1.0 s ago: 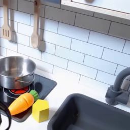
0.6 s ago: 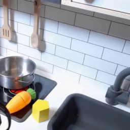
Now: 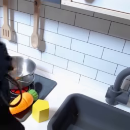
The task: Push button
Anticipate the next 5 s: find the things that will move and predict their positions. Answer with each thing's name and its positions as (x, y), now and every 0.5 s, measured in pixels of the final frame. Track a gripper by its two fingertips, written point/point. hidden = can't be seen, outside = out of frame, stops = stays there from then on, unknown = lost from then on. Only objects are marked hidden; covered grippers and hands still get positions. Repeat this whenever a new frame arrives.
black robot gripper: outside outside outside outside (4, 50)/(0, 50) (8, 43)/(3, 42) (10, 31)/(6, 30) (11, 22)/(6, 22) (11, 13)/(7, 12) (11, 4)/(7, 3) outside

